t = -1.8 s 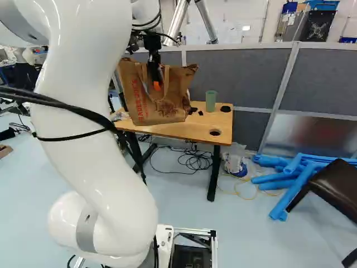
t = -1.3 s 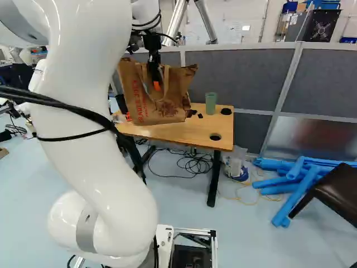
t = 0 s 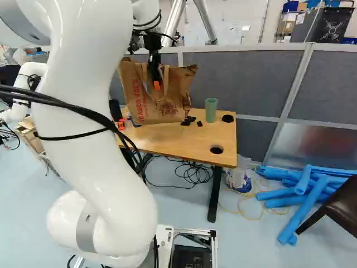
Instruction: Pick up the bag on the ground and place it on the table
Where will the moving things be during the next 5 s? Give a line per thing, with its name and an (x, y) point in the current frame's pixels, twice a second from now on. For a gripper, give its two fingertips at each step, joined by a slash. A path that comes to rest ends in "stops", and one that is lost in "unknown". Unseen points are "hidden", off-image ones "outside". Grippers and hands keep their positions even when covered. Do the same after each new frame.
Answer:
brown paper bag: (157, 93) (158, 95) (158, 102) (160, 109) (160, 115) (160, 118) stops
robot's right gripper: (157, 92)/(157, 91) (157, 94)/(157, 93) (158, 100)/(158, 100) (159, 107)/(159, 107) (160, 113)/(160, 113) (161, 116)/(161, 116) (159, 117)/(162, 113) (157, 116)/(164, 107) (156, 110)/(163, 101) (155, 104)/(162, 94) (153, 98)/(160, 87)

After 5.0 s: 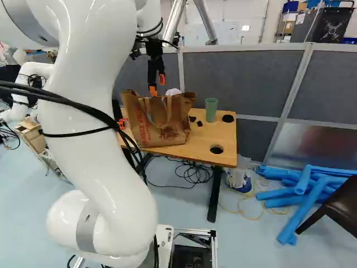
brown paper bag: (159, 119) (159, 119) (159, 119) (160, 117) (162, 113) (165, 110) (167, 107) (169, 104) stops
robot's right gripper: (153, 98)/(160, 87) (153, 98)/(160, 87) (153, 98)/(160, 87) (153, 98)/(160, 87) (153, 98)/(160, 87) (153, 98)/(160, 87) (153, 98)/(160, 87) (153, 98)/(160, 87) (153, 98)/(161, 87) (154, 101)/(163, 89) (155, 105)/(166, 91)

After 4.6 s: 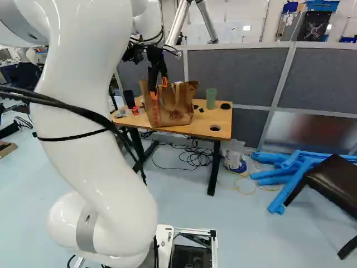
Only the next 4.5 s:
robot's right gripper: (154, 101)/(163, 89) (155, 106)/(166, 92) (156, 111)/(170, 96) (157, 116)/(174, 101) (157, 120)/(176, 108) (156, 123)/(177, 115) (154, 126)/(177, 121) (153, 127)/(177, 125) (152, 128)/(176, 128) (151, 129)/(176, 129)

